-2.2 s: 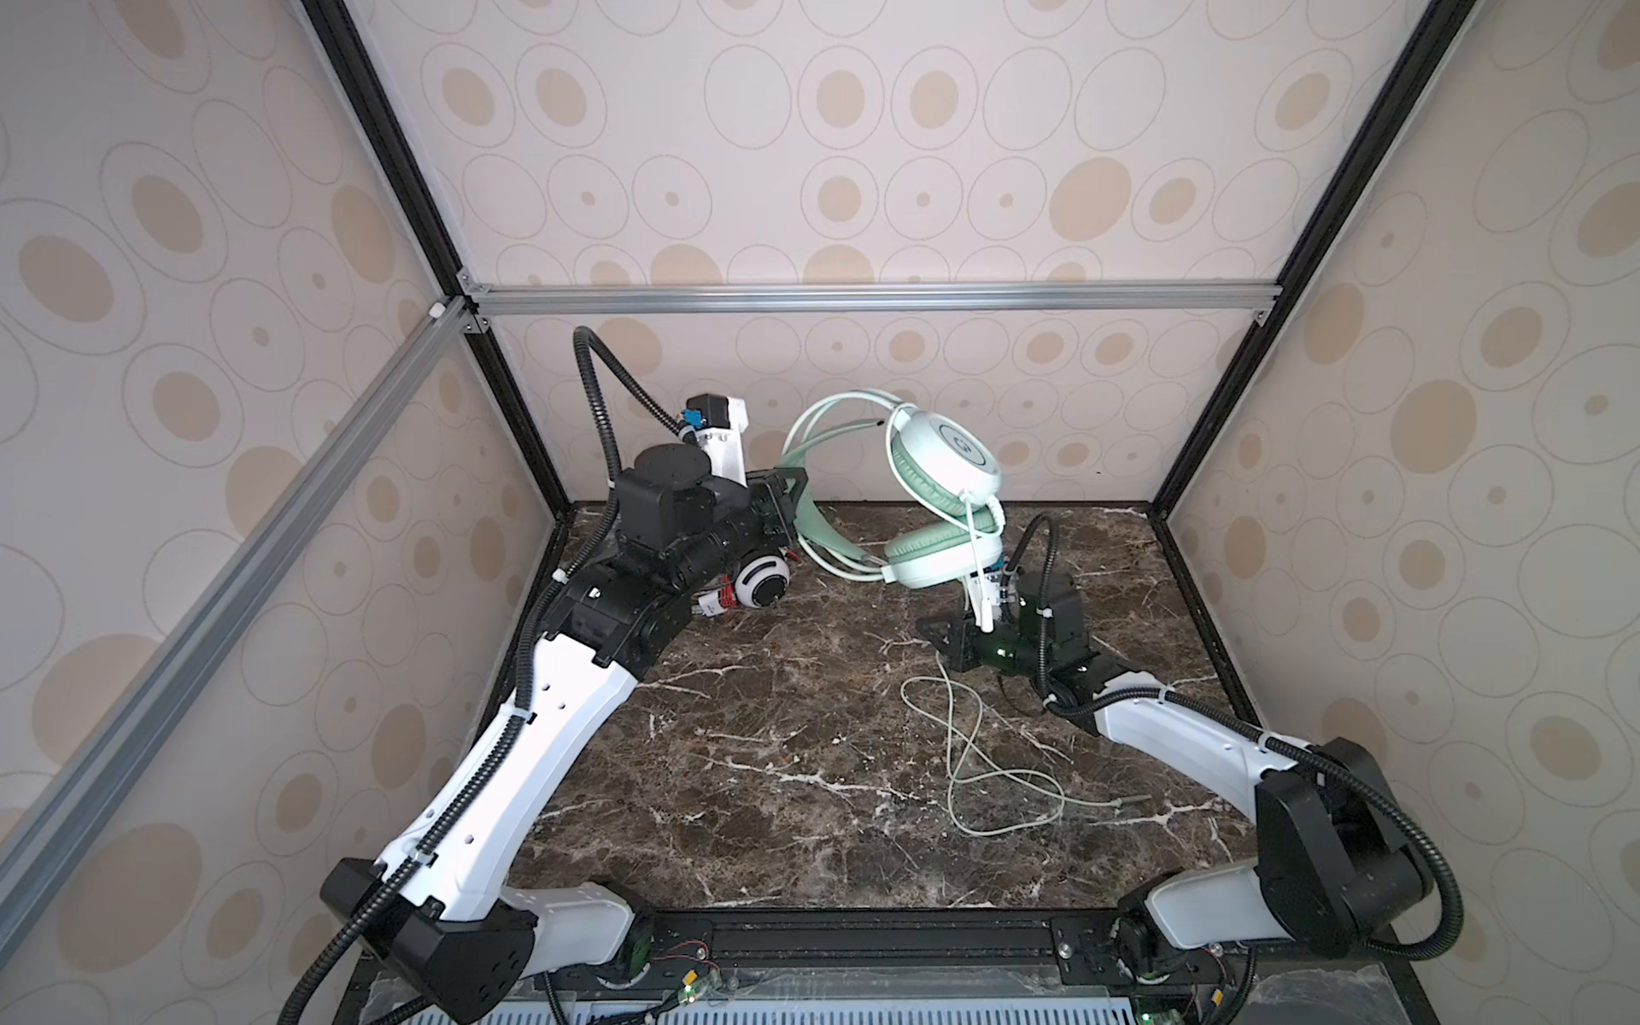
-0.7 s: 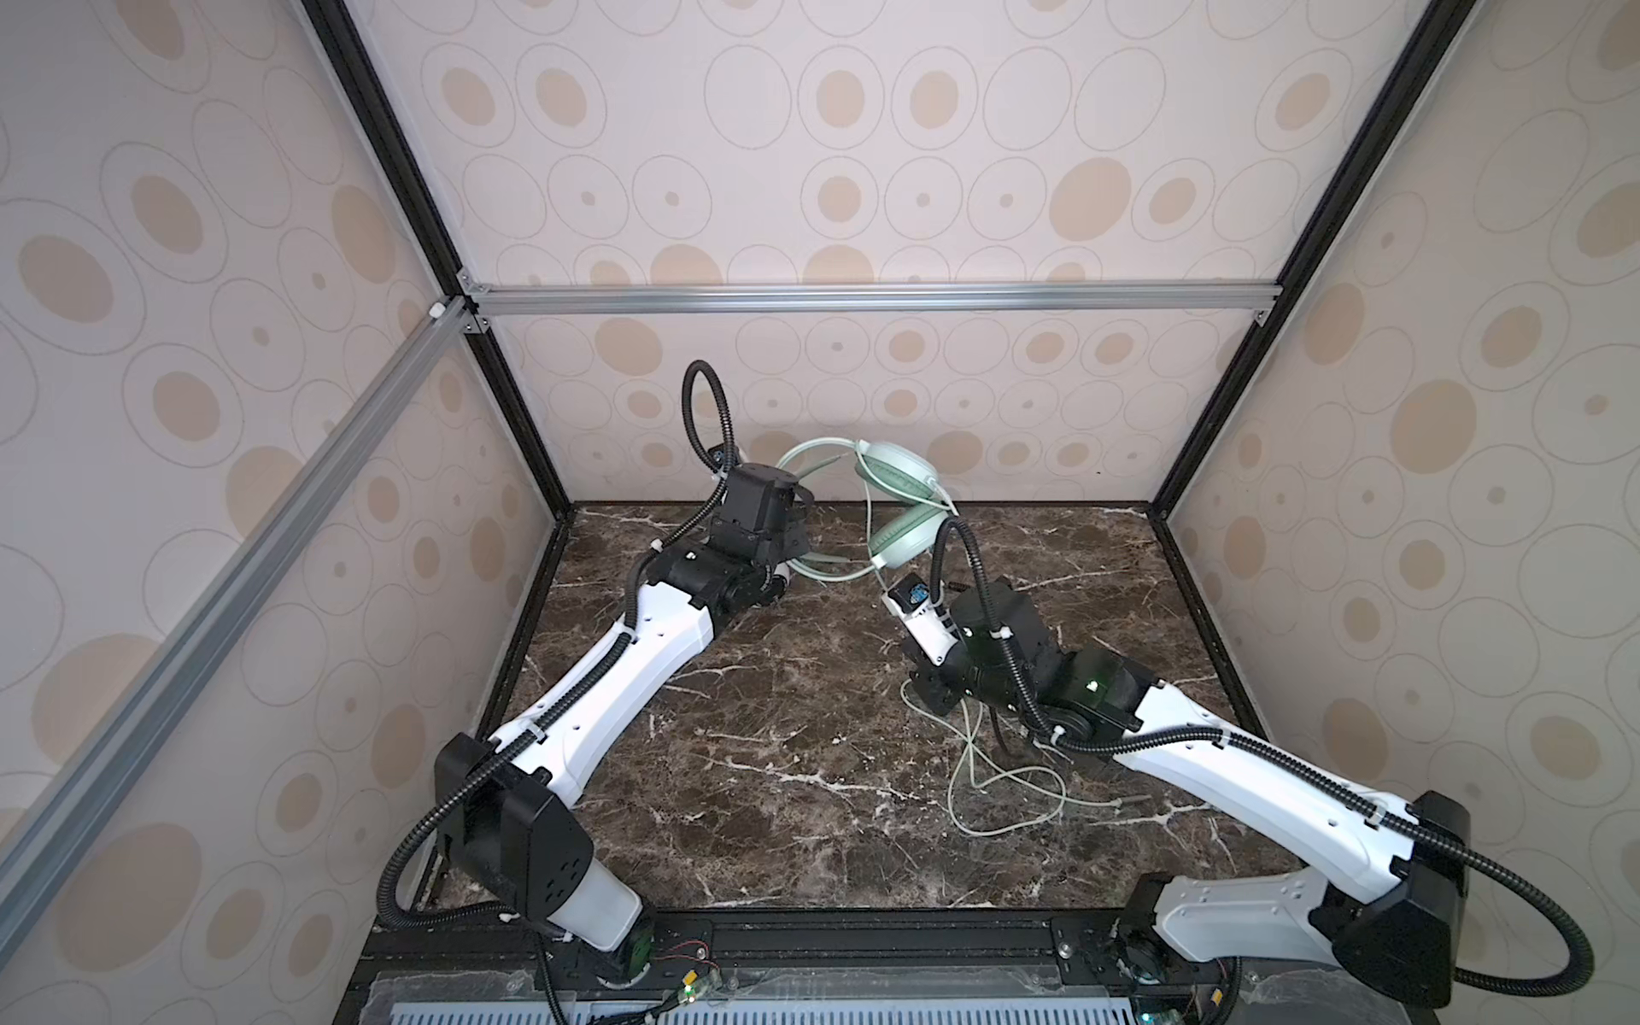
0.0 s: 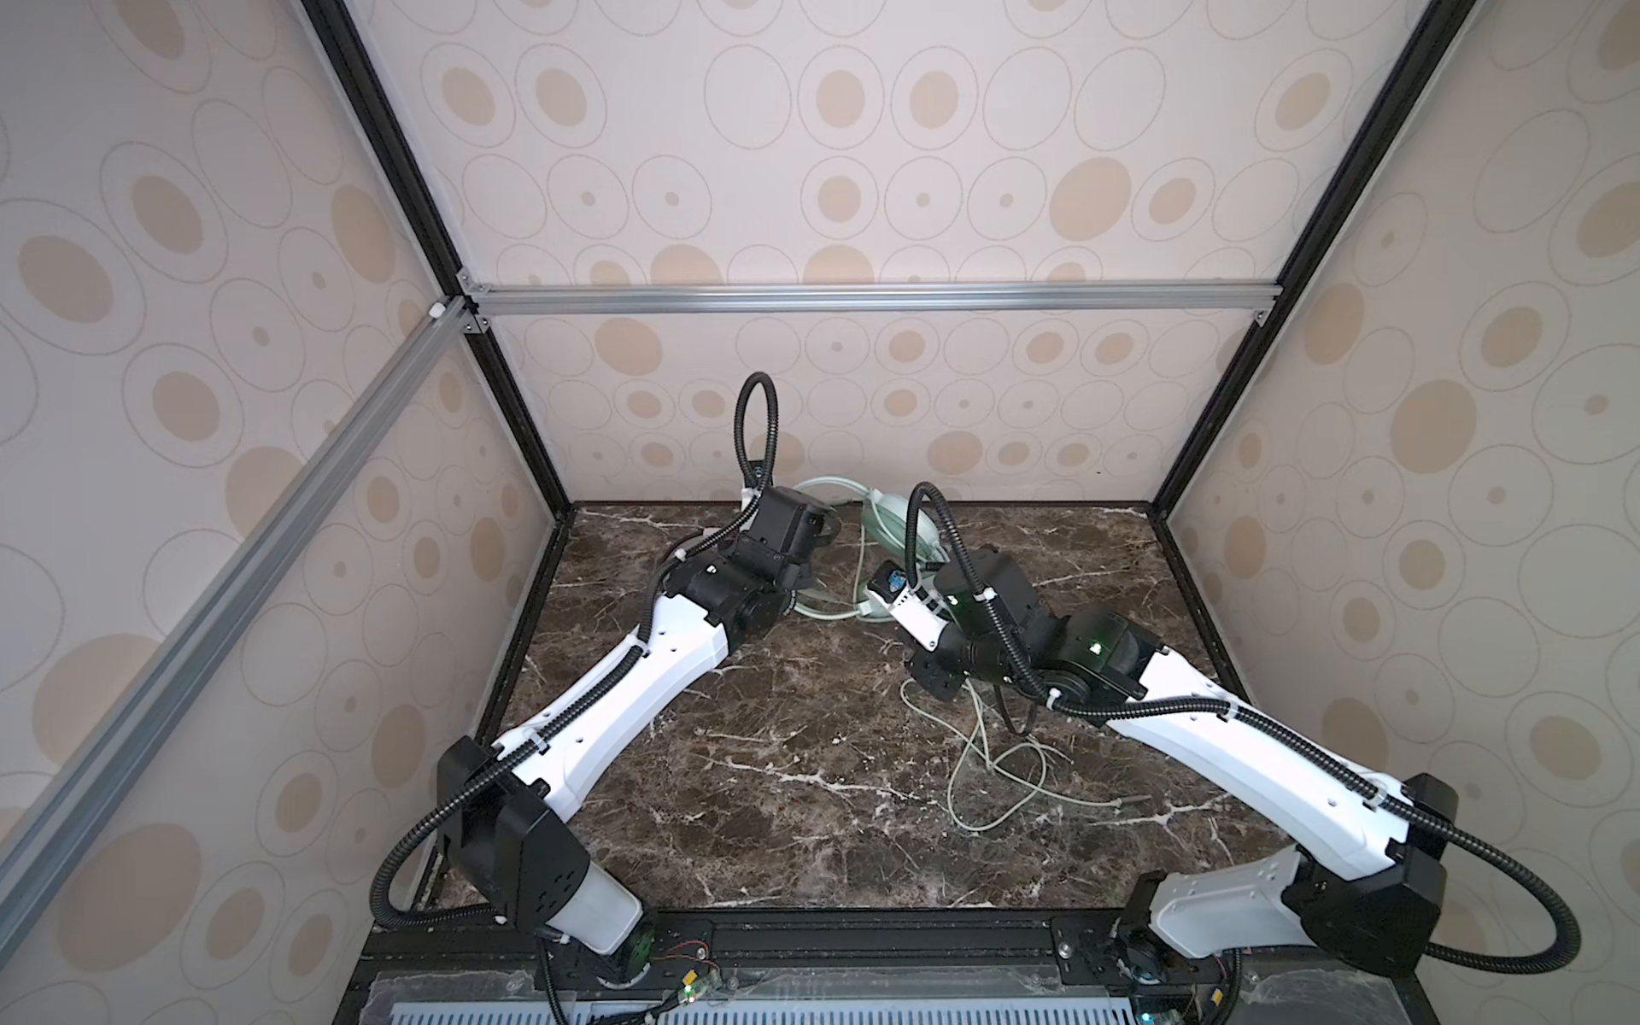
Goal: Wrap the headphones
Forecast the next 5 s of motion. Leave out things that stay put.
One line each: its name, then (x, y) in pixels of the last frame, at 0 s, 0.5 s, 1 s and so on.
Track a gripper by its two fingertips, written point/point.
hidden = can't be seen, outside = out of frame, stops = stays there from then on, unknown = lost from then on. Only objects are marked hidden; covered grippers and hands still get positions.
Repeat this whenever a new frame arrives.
mint green wired headphones: (866, 551) (861, 564) (862, 577) (865, 583) (868, 588) (869, 606) (867, 627) (870, 644) (878, 649) (903, 628) (929, 586)
left gripper: (825, 530)/(812, 546) (810, 533)/(797, 546) (817, 540)/(804, 553) (828, 545)/(815, 558) (836, 552)/(824, 565) (836, 562)/(821, 575) (823, 580)/(807, 593) (813, 593)/(798, 606) (813, 600)/(800, 612) (818, 576)/(808, 592) (826, 530)/(818, 551)
right gripper: (905, 659)/(912, 664) (910, 656)/(917, 661) (894, 668)/(902, 673) (888, 664)/(896, 669) (878, 658)/(886, 663) (893, 650)/(901, 655) (908, 632)/(915, 637) (940, 598)/(947, 604) (973, 582)/(978, 589) (992, 565)/(997, 572) (1008, 573)/(1013, 581)

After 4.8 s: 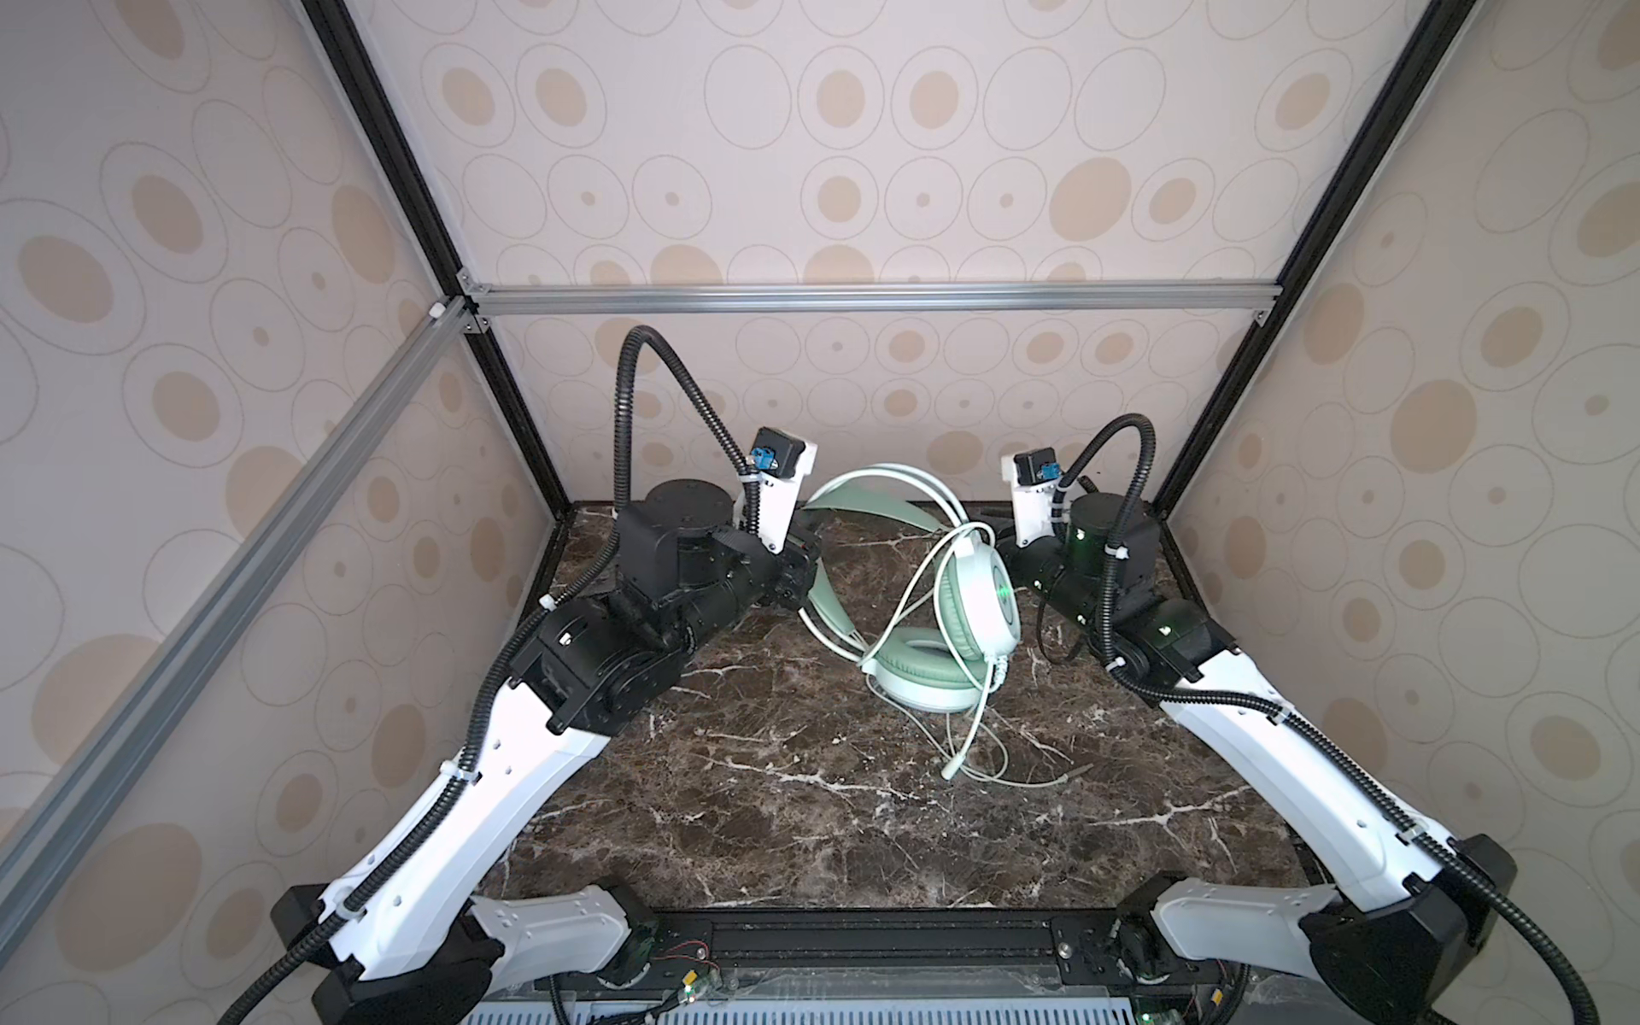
mint green wired headphones: (922, 594) (938, 574) (947, 563) (950, 561) (949, 556) (954, 552) (959, 551) (966, 563) (979, 568) (993, 535) (1007, 502)
left gripper: (820, 541)/(812, 561) (834, 513)/(826, 535) (843, 499)/(835, 522) (848, 497)/(840, 520) (848, 495)/(840, 518) (852, 490)/(844, 513) (854, 485)/(847, 508) (863, 489)/(853, 512) (877, 488)/(864, 511) (886, 458)/(873, 482) (894, 428)/(881, 454)
right gripper: (999, 551)/(1004, 559) (1020, 607)/(1025, 614) (1027, 641)/(1031, 650) (1020, 655)/(1023, 668) (1016, 655)/(1017, 684) (1007, 654)/(1006, 686) (1007, 639)/(1008, 658) (1018, 590)/(1022, 600) (1010, 552)/(1015, 559) (985, 567)/(991, 574) (961, 582)/(966, 589)

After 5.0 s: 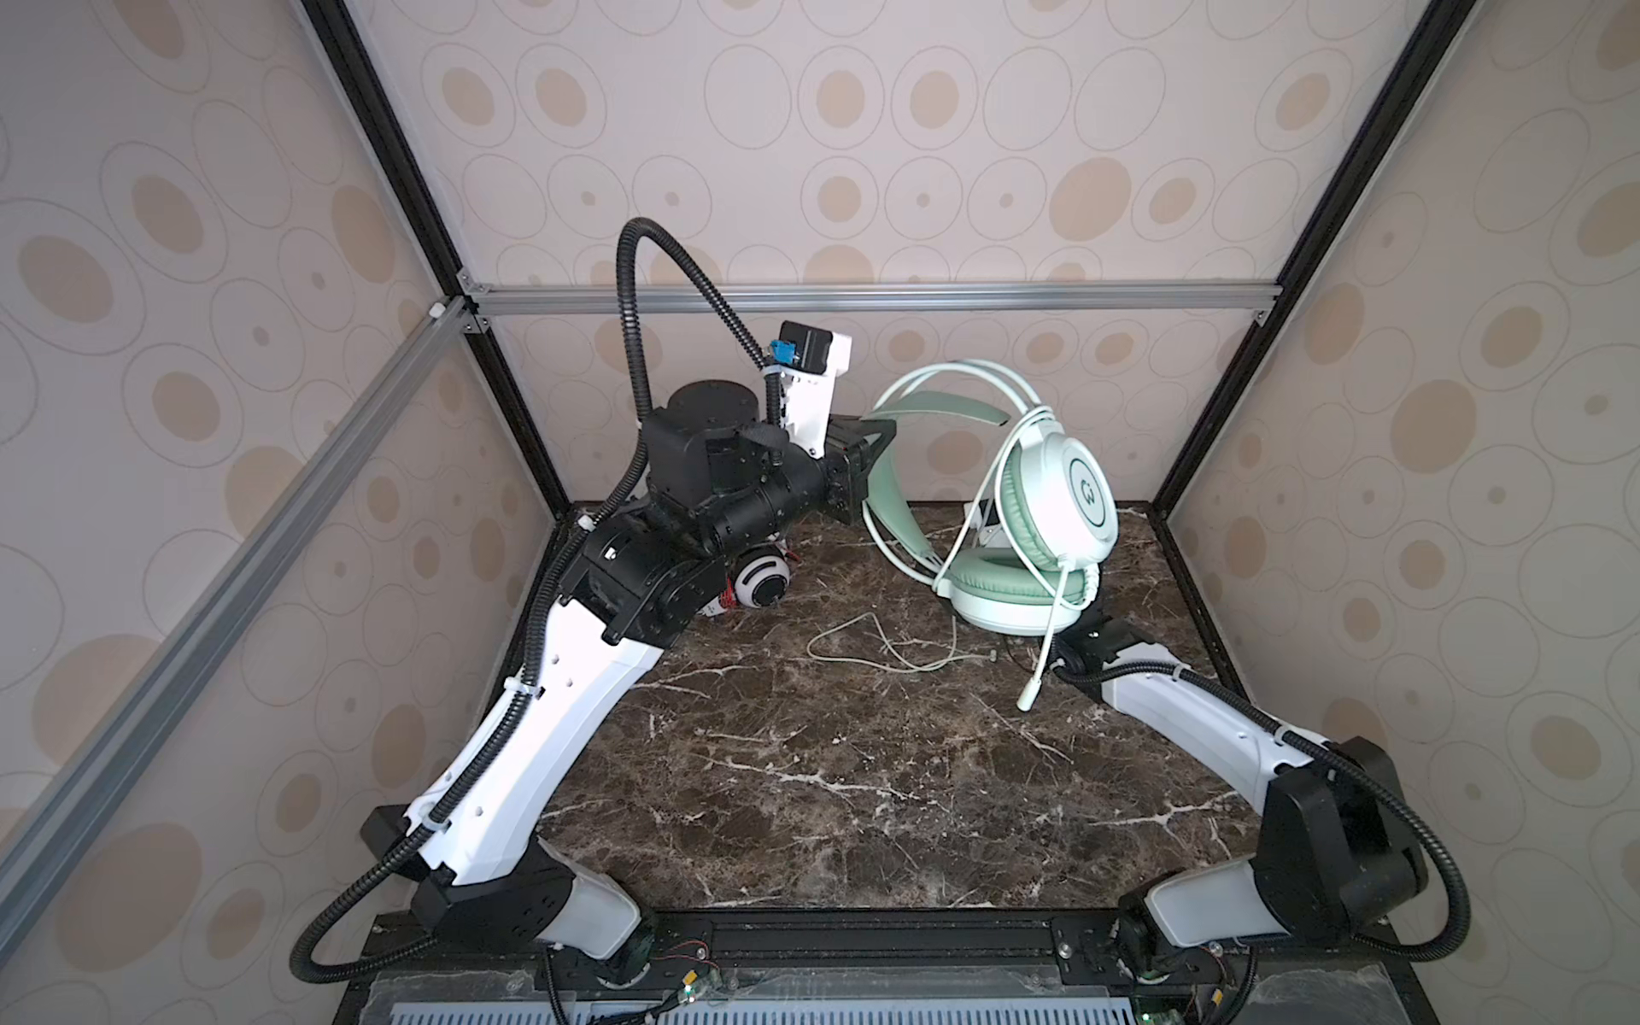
mint green wired headphones: (1007, 502) (1010, 489) (970, 448) (920, 407) (899, 433) (876, 474) (868, 538) (862, 599) (868, 642) (876, 657) (882, 659)
left gripper: (894, 428)/(881, 454) (894, 423)/(881, 448) (854, 414)/(846, 439) (807, 407)/(805, 430) (805, 441)/(802, 461) (810, 469)/(799, 484) (815, 513)/(802, 527) (821, 558)/(806, 570) (827, 597)/(811, 610) stops
right gripper: (961, 582)/(966, 589) (910, 587)/(915, 594) (907, 608)/(912, 616) (905, 643)/(910, 651) (922, 733)/(930, 738) (928, 748)/(935, 753) (926, 716)/(934, 721) (926, 685)/(933, 690) (932, 661)/(940, 666) (958, 623)/(966, 628) (970, 616)/(976, 623)

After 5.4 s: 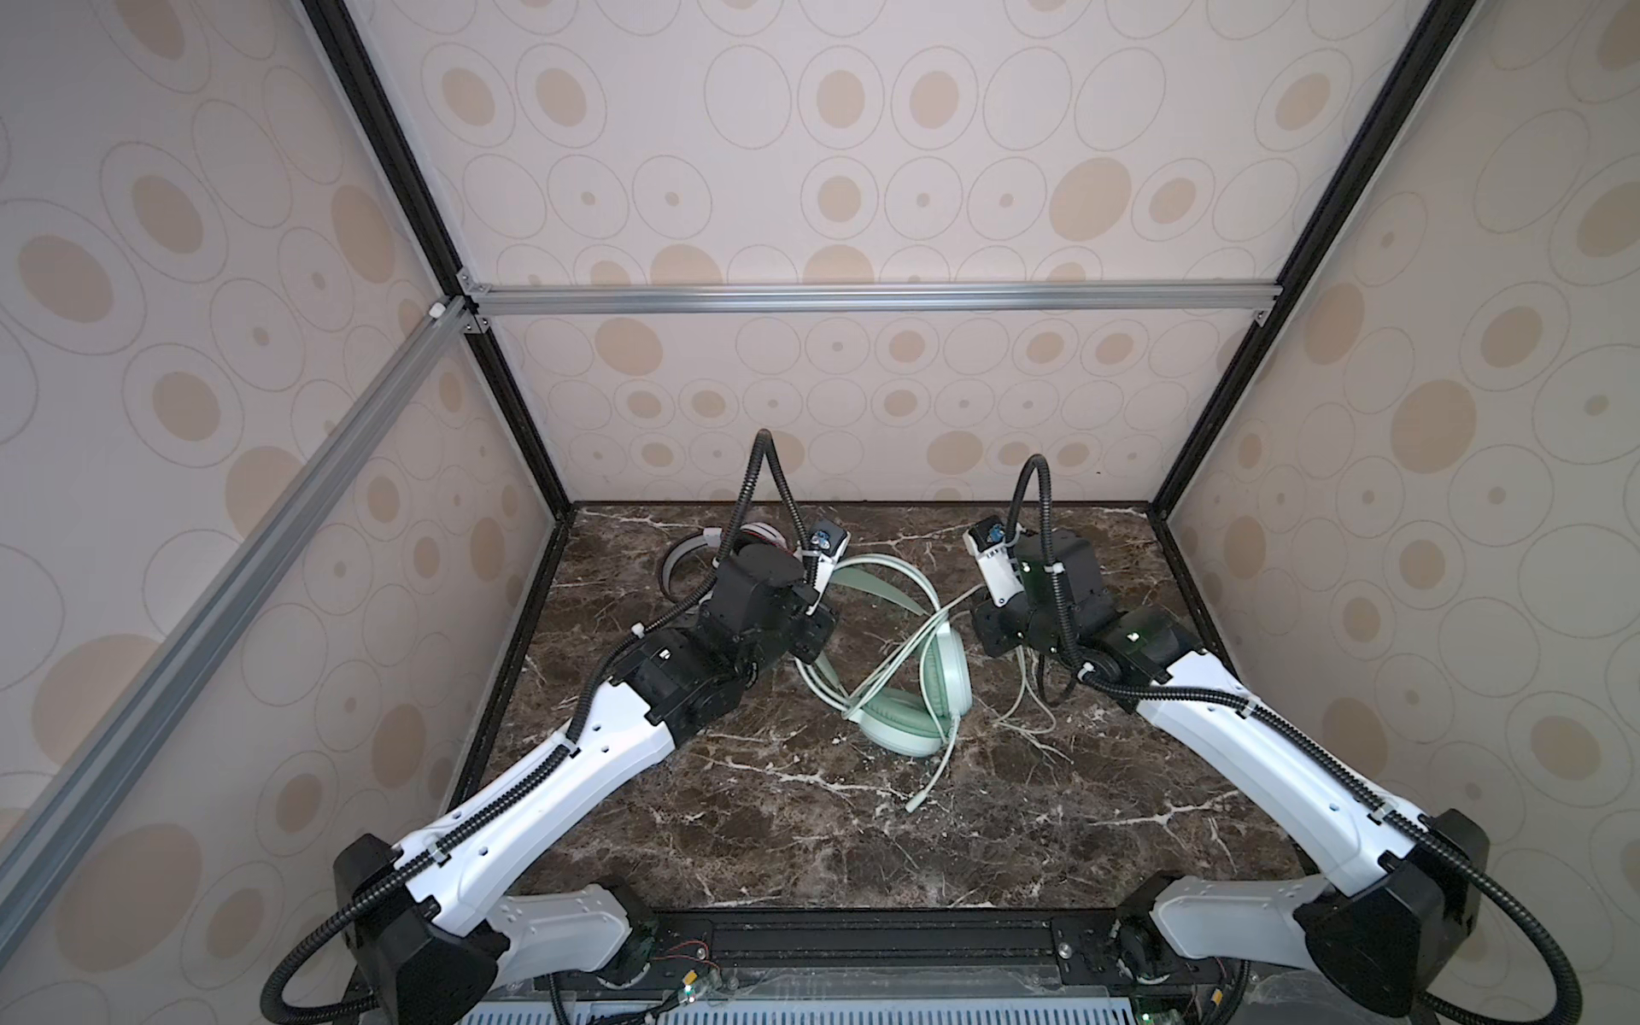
mint green wired headphones: (887, 659) (908, 642) (926, 638) (939, 627) (945, 600) (939, 575) (926, 537) (913, 526) stops
left gripper: (833, 607)/(820, 620) (842, 588)/(832, 603) (845, 580)/(835, 597) (853, 555)/(842, 576) (847, 528)/(837, 552) (836, 508)/(826, 531) (821, 476)/(811, 499) stops
right gripper: (974, 615)/(979, 623) (976, 605)/(981, 613) (983, 583)/(989, 591) (991, 598)/(996, 605) (987, 622)/(992, 629) (969, 647)/(974, 655) (956, 660)/(961, 669) (973, 671)/(978, 688) (988, 626)/(986, 661) (987, 627)/(986, 649) (984, 602)/(987, 612)

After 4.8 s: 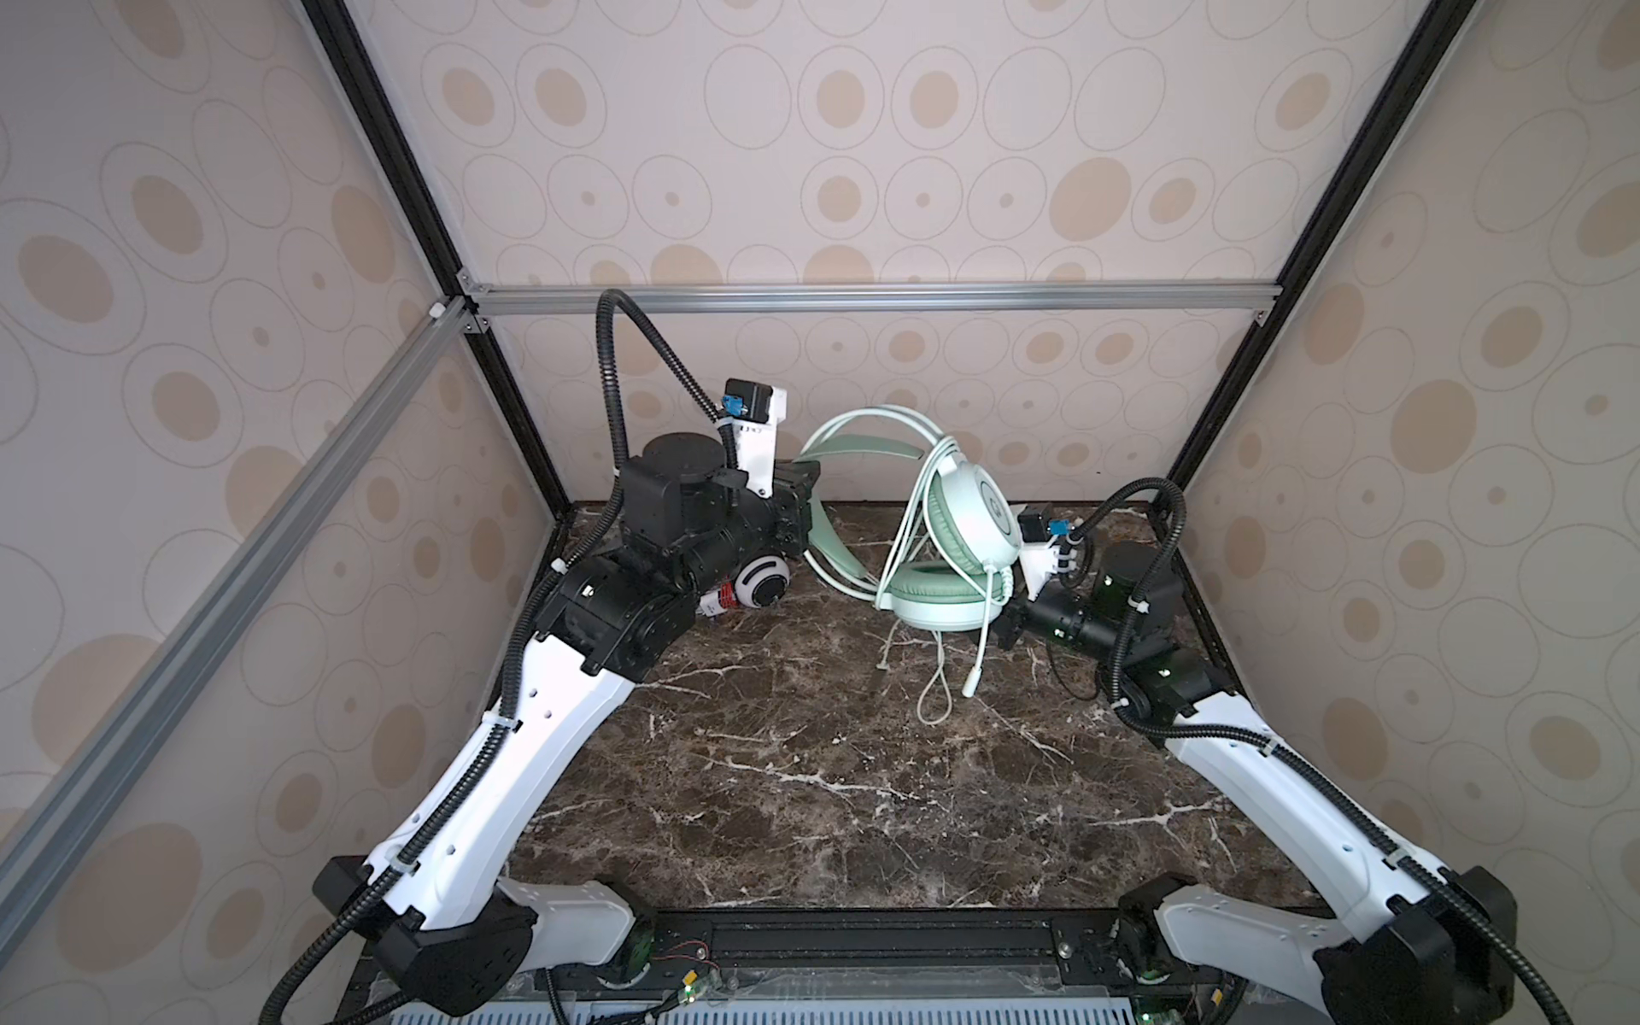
mint green wired headphones: (920, 520) (930, 520) (930, 509) (921, 488) (908, 478) (906, 480) (909, 482) (907, 489) (910, 512) (894, 518) (912, 470)
left gripper: (817, 469)/(810, 492) (828, 466)/(817, 489) (827, 459)/(818, 482) (817, 452)/(810, 475) (809, 459)/(806, 481) (811, 472)/(808, 492) (815, 477)/(813, 497) (823, 484)/(817, 502) (840, 505)/(828, 518) (820, 507)/(805, 520) (819, 454)/(808, 470)
right gripper: (987, 610)/(989, 620) (979, 587)/(981, 594) (954, 594)/(957, 602) (917, 602)/(921, 609) (904, 632)/(909, 640) (903, 662)/(908, 669) (903, 678)/(910, 685) (902, 687)/(910, 694) (922, 669)/(930, 676) (933, 674)/(940, 682) (907, 678)/(912, 686)

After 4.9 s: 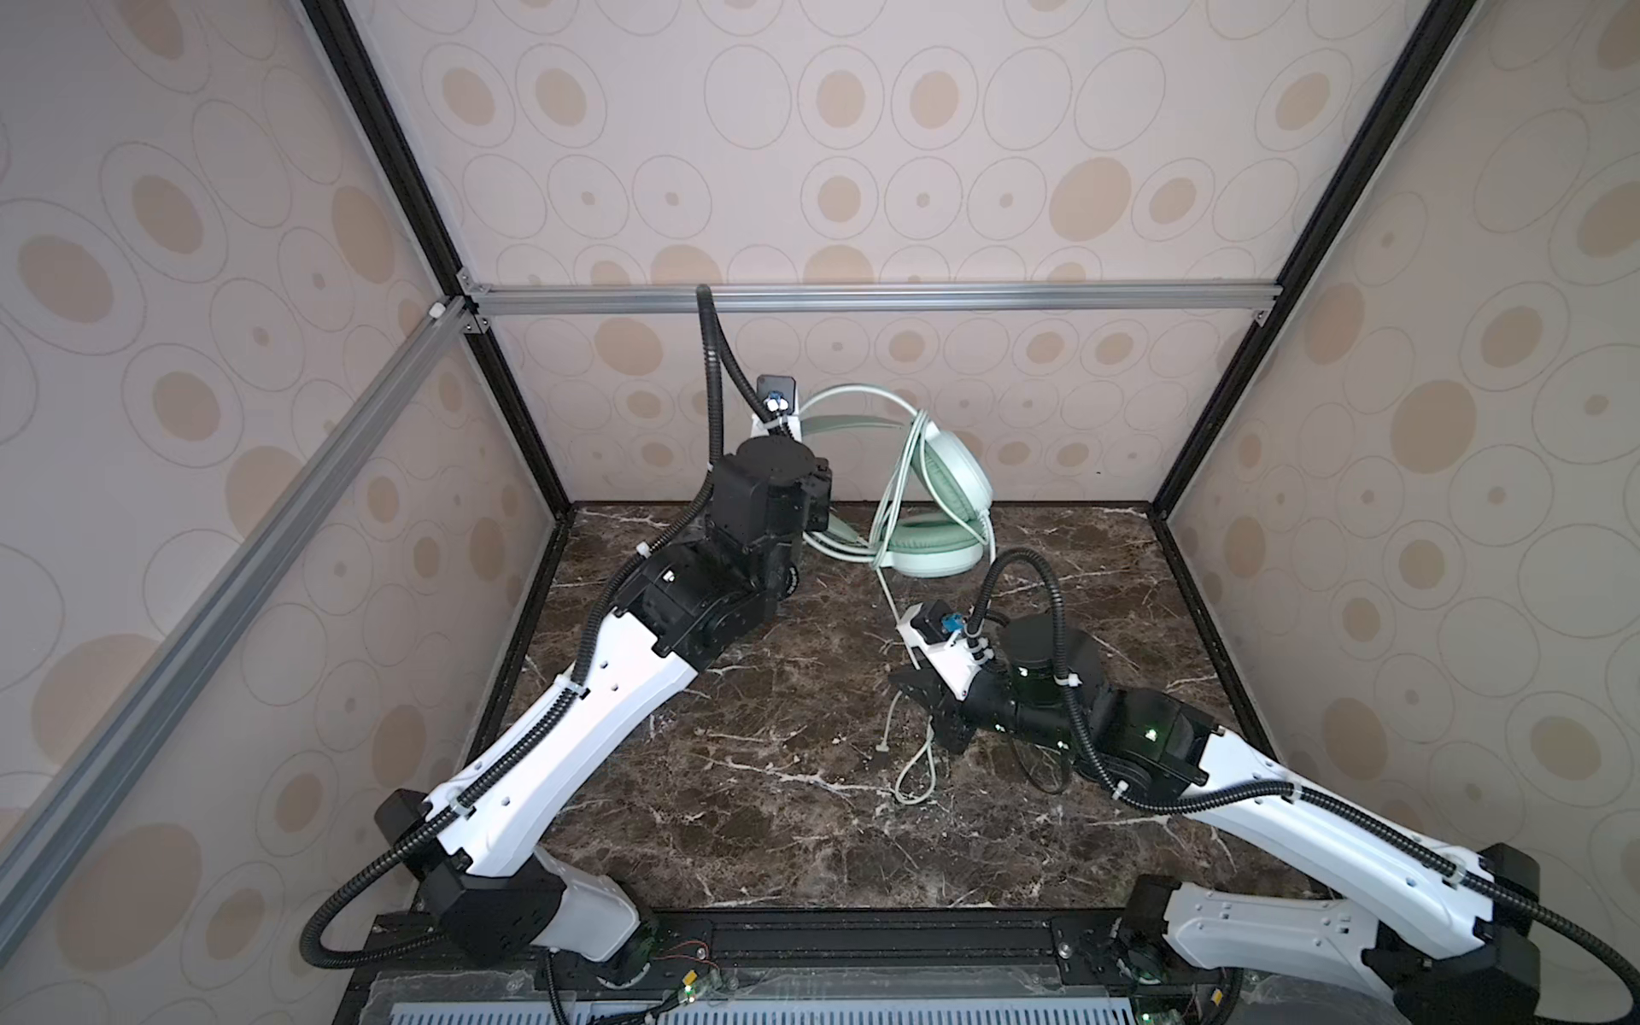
mint green wired headphones: (902, 484) (951, 415) (966, 364) (962, 356) (970, 359) (978, 363) (974, 372) (968, 380) (954, 388) (935, 394) (928, 392)
left gripper: (815, 469)/(802, 484) (835, 392)/(833, 415) (835, 349)/(835, 374) (833, 343)/(833, 368) (840, 343)/(838, 368) (847, 345)/(844, 371) (847, 355)/(845, 381) (846, 365)/(844, 391) (838, 378)/(837, 402) (825, 388)/(825, 411) (820, 389)/(820, 413)
right gripper: (910, 684)/(915, 692) (897, 653)/(902, 661) (899, 674)/(905, 682) (928, 659)/(939, 684) (922, 587)/(940, 621) (901, 526)/(918, 560) (889, 519)/(899, 544) (884, 528)/(891, 542) (885, 550)/(890, 558) (895, 582)/(900, 589) (905, 589)/(910, 597)

